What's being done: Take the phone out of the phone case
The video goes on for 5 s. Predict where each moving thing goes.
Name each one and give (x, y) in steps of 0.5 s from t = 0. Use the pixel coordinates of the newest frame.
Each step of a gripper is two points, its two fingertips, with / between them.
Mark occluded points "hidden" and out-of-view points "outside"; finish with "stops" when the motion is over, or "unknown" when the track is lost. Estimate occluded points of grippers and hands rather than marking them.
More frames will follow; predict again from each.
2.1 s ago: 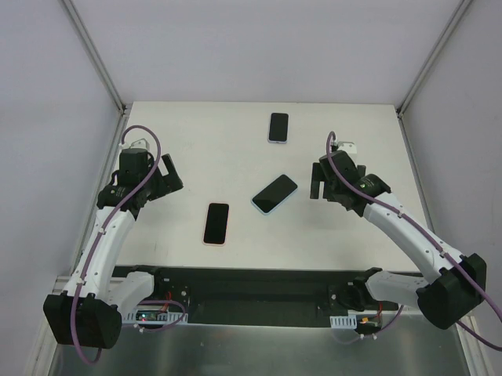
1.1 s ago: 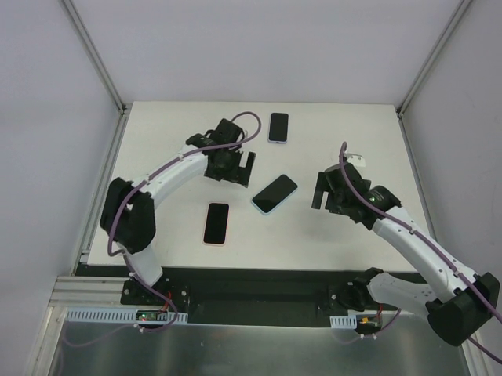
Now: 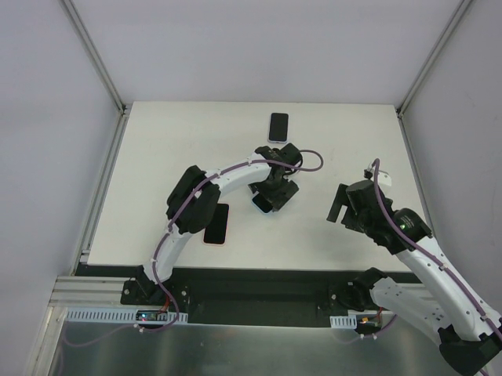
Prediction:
black smartphone: (275, 194) (274, 197) (273, 199) (277, 205) (281, 205) (280, 203) (279, 203) (280, 204) (277, 197) (273, 189) (271, 188)
light blue phone case: (275, 194) (274, 197) (273, 200) (277, 206) (281, 206) (280, 204) (279, 203) (280, 204) (277, 197) (273, 189) (271, 188)
robot's left gripper: (256, 193)/(274, 210) (258, 196)/(275, 211) (259, 201)/(273, 213) (263, 211)/(278, 220) (268, 212)/(284, 221) (266, 211)/(282, 218) (252, 193)/(270, 198) (248, 191)/(262, 192) (260, 201)/(266, 198) (267, 201)/(268, 199) (270, 196)/(269, 194)
robot's right gripper: (332, 211)/(360, 220) (332, 213)/(361, 222) (326, 212)/(353, 224) (313, 198)/(327, 218) (295, 198)/(304, 217) (285, 203)/(286, 205) (286, 200)/(287, 201) (283, 197)/(284, 197) (283, 192)/(283, 192) (277, 184)/(277, 184) (276, 181)/(277, 182)

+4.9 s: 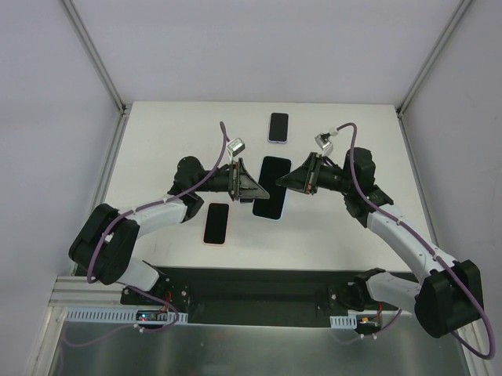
black smartphone: (271, 188) (271, 189) (270, 190) (269, 186) (266, 176) (263, 169) (260, 168) (257, 167) (255, 168) (252, 168) (250, 169)
light blue phone case: (271, 188) (271, 189) (270, 190) (269, 186) (266, 176) (263, 169) (260, 168) (257, 167) (255, 168) (252, 168) (250, 169)
robot's left gripper: (270, 197)/(269, 194) (269, 196)/(269, 196) (268, 197)/(268, 197) (267, 195)/(267, 194) (266, 187)/(265, 187) (263, 181)/(262, 181) (261, 179)/(260, 179) (259, 181)/(259, 181) (258, 183)/(258, 183) (254, 185)/(254, 185) (253, 185)/(252, 185)
robot's right gripper: (276, 182)/(277, 182) (277, 179)/(279, 182) (285, 166)/(287, 170) (284, 158)/(284, 158) (279, 145)/(279, 146) (272, 133)/(272, 133) (264, 128)/(264, 129) (263, 131)/(263, 131) (261, 131)/(261, 132) (257, 129)/(256, 130) (255, 129)/(255, 129)

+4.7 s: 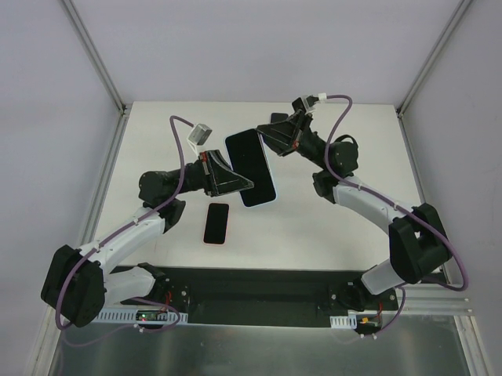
black smartphone: (251, 168) (250, 170) (249, 172) (253, 179) (255, 183) (257, 174) (258, 168) (256, 165) (254, 162) stops
light blue phone case: (251, 168) (250, 170) (249, 172) (253, 179) (255, 183) (257, 174) (258, 168) (256, 165) (254, 162) stops
robot's left gripper: (253, 185)/(253, 185) (252, 187)/(251, 187) (250, 188)/(249, 188) (254, 193)/(254, 193) (255, 200)/(255, 200) (258, 187)/(258, 186) (260, 179)/(260, 178) (259, 177)/(259, 177) (257, 174)/(257, 174) (254, 172)/(254, 171) (258, 161)/(254, 155)
robot's right gripper: (255, 129)/(255, 129) (254, 130)/(254, 130) (251, 130)/(251, 130) (261, 142)/(260, 142) (268, 154)/(274, 157) (278, 197)/(284, 199) (272, 205)/(274, 205) (267, 195)/(270, 196) (265, 188)/(268, 189) (264, 183)/(264, 183) (265, 184)/(266, 185)

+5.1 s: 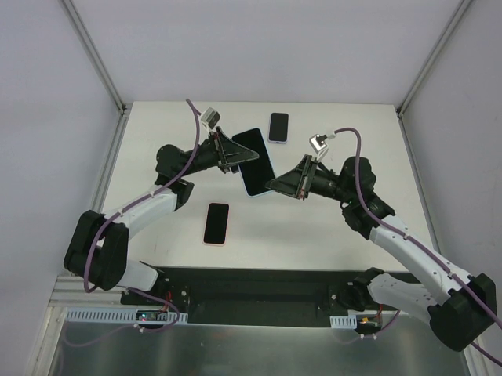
black smartphone: (254, 162) (256, 161) (255, 159) (254, 158) (254, 159) (252, 161) (250, 171) (249, 185) stops
light blue phone case: (254, 162) (256, 161) (255, 160) (254, 159) (254, 159) (252, 162) (250, 172) (249, 185) stops
robot's left gripper: (259, 156)/(257, 153) (259, 153)/(259, 153) (258, 153)/(258, 152) (257, 151)/(256, 151) (257, 151)/(256, 150) (255, 153)/(255, 152) (256, 163)/(256, 163) (255, 181)/(255, 181) stops
robot's right gripper: (266, 184)/(266, 185) (270, 184)/(270, 185) (271, 182)/(272, 184) (270, 180)/(271, 180) (269, 183)/(269, 182) (267, 184)/(267, 184) (279, 171)/(286, 171) (266, 154)/(276, 160) (263, 148)/(264, 150) (262, 152)/(262, 153) (260, 154)/(261, 156)

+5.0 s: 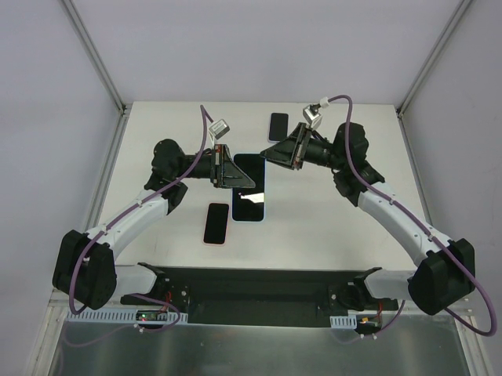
black smartphone: (249, 187) (247, 187) (244, 181) (242, 178) (241, 178) (241, 182) (238, 186) (235, 188) (232, 191) (232, 192) (231, 197)
light blue phone case: (249, 187) (247, 187) (244, 181) (242, 178) (241, 178) (241, 182) (238, 186) (235, 188) (232, 191) (232, 192) (231, 198)
robot's left gripper: (256, 183)/(255, 182) (255, 183)/(254, 183) (252, 179)/(251, 179) (250, 176)/(250, 176) (248, 176)/(248, 176) (247, 179)/(247, 179) (245, 183)/(244, 184) (241, 182)/(240, 182) (239, 186)/(238, 186) (237, 192)/(237, 192) (244, 187)/(243, 186)
robot's right gripper: (260, 154)/(261, 156) (259, 155)/(259, 155) (255, 146)/(255, 147) (252, 142)/(252, 142) (248, 140)/(248, 140) (246, 144)/(246, 144) (246, 148)/(246, 149) (243, 149)/(243, 150) (236, 163)/(238, 164) (232, 177)/(232, 176) (243, 174)/(243, 174)

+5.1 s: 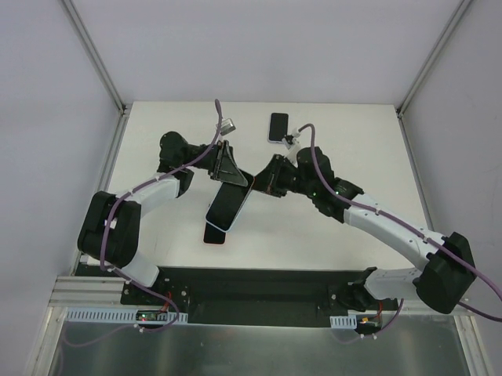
black smartphone: (230, 201) (259, 228) (274, 229) (268, 224) stops
light blue phone case: (231, 201) (262, 230) (277, 230) (271, 226) stops
robot's left gripper: (251, 181)/(248, 179) (254, 172)/(256, 165) (259, 188)/(272, 184) (258, 208)/(274, 205) (256, 214)/(272, 214) (256, 213)/(271, 214) (260, 214)/(275, 216) (261, 211)/(273, 214) (258, 206)/(268, 208) (258, 206)/(267, 209) (263, 208)/(267, 209)
robot's right gripper: (246, 186)/(247, 186) (272, 215)/(273, 215) (287, 215)/(288, 215) (280, 209)/(281, 210) (279, 211)/(280, 212) (279, 212)/(281, 213) (278, 213)/(279, 213) stops

